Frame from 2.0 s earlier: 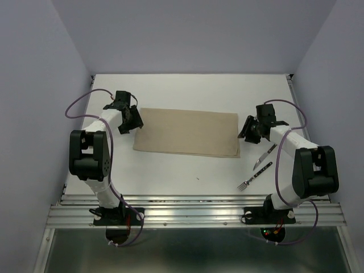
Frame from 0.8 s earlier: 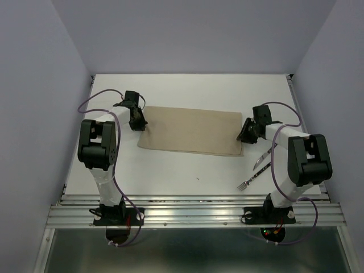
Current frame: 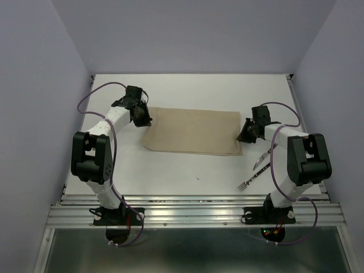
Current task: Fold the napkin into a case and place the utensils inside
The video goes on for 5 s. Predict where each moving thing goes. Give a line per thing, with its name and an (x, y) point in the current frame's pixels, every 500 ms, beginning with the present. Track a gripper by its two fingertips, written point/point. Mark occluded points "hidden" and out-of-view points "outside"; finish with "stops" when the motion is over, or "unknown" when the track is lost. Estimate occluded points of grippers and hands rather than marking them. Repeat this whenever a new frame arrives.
robot's left gripper: (150, 124)/(150, 124) (144, 129)/(151, 126) (139, 128)/(147, 125) (136, 128)/(144, 126) (138, 130)/(145, 128) (143, 132)/(151, 129) (163, 136)/(170, 134) (165, 137)/(172, 135) (153, 135)/(159, 132) (152, 130)/(159, 128) (195, 108)/(199, 107)
robot's right gripper: (236, 138)/(238, 139) (236, 138)/(238, 139) (237, 138)/(241, 140) (238, 135)/(243, 137) (238, 136)/(238, 136) (241, 130)/(241, 130) (234, 129)/(234, 129) (222, 125)/(222, 125) (217, 123)/(217, 123) (215, 121)/(215, 121) (219, 123)/(219, 123)

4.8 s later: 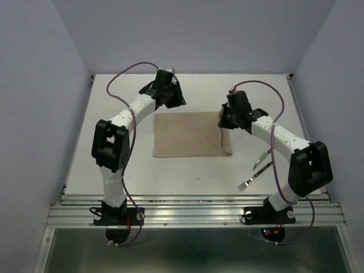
beige cloth napkin: (192, 134) (192, 134) (192, 134) (192, 134) (191, 134) (188, 135) (184, 135) (181, 135) (181, 135) stops
robot's left gripper: (180, 105)/(185, 103) (201, 113)/(204, 112) (203, 113)/(207, 112) (203, 114)/(207, 113) (175, 106)/(179, 104) (151, 138)/(155, 136) (157, 136)/(161, 135) (159, 136)/(162, 135) (151, 138)/(153, 137) (154, 136)/(155, 136) (154, 136)/(156, 136)
robot's right gripper: (219, 124)/(219, 124) (220, 124)/(220, 124) (221, 125)/(221, 125) (221, 125)/(221, 125) (220, 121)/(220, 121) (204, 121)/(204, 121) (179, 124)/(179, 124) (166, 129)/(166, 129) (164, 129)/(164, 129) (158, 129)/(158, 129) (160, 129)/(160, 129)

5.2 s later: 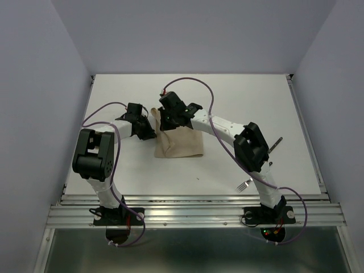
robot's left gripper: (154, 136)/(156, 136) (154, 137)/(156, 136) (153, 139)/(154, 138) (143, 130)/(146, 128) (151, 132)/(153, 131) (157, 140)/(159, 138) (157, 138)/(159, 136) (159, 131)/(161, 130) (159, 132)/(161, 131) (161, 119)/(164, 118) (162, 119)/(165, 118)
robot's right gripper: (161, 128)/(161, 128) (163, 122)/(163, 122) (163, 123)/(163, 123) (163, 125)/(170, 124) (204, 144)/(204, 144) (198, 143)/(198, 143) (200, 145)/(200, 145) (199, 137)/(199, 137) (202, 156)/(202, 156) (193, 121)/(193, 121) (185, 114)/(185, 114)

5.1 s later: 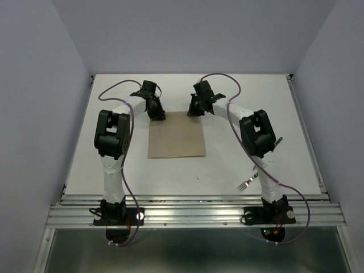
beige cloth napkin: (177, 135) (177, 135) (176, 135) (178, 140) (180, 143) stops
robot's left gripper: (162, 119)/(165, 118) (163, 119)/(166, 118) (162, 117)/(164, 116) (160, 121)/(163, 120) (153, 125)/(159, 123) (153, 154)/(159, 152) (151, 170)/(156, 167) (152, 170)/(156, 167) (153, 166)/(154, 165) (153, 165)/(153, 165) (150, 164)/(156, 160)
robot's right gripper: (189, 114)/(189, 114) (200, 113)/(200, 113) (199, 114)/(199, 114) (202, 138)/(202, 138) (208, 144)/(208, 144) (209, 137)/(209, 137) (211, 142)/(211, 142) stops

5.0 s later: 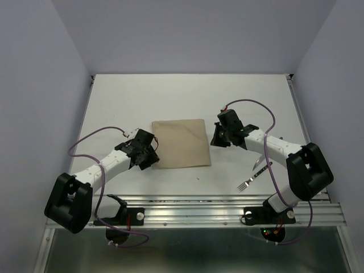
robot's left gripper: (150, 164)/(157, 160) (151, 167)/(156, 164) (155, 163)/(155, 163) (154, 156)/(154, 156) (162, 139)/(162, 139) (185, 125)/(185, 125) (189, 123)/(189, 123) (191, 126)/(191, 126) (191, 126)/(191, 126) (184, 123)/(194, 121) (165, 121)/(171, 119)

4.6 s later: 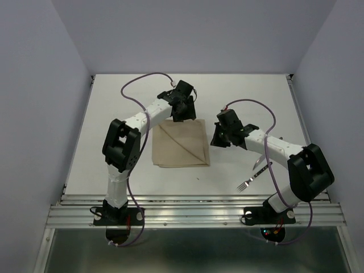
robot's left gripper: (183, 120)/(193, 119) (164, 121)/(169, 120) (160, 125)/(166, 123) (158, 123)/(164, 121) (154, 122)/(157, 121) (155, 128)/(155, 128) (156, 126)/(156, 126) stops
robot's right gripper: (211, 143)/(211, 143) (204, 150)/(204, 150) (199, 157)/(199, 157) (200, 154)/(200, 154) (202, 155)/(202, 155) (204, 158)/(204, 158) stops

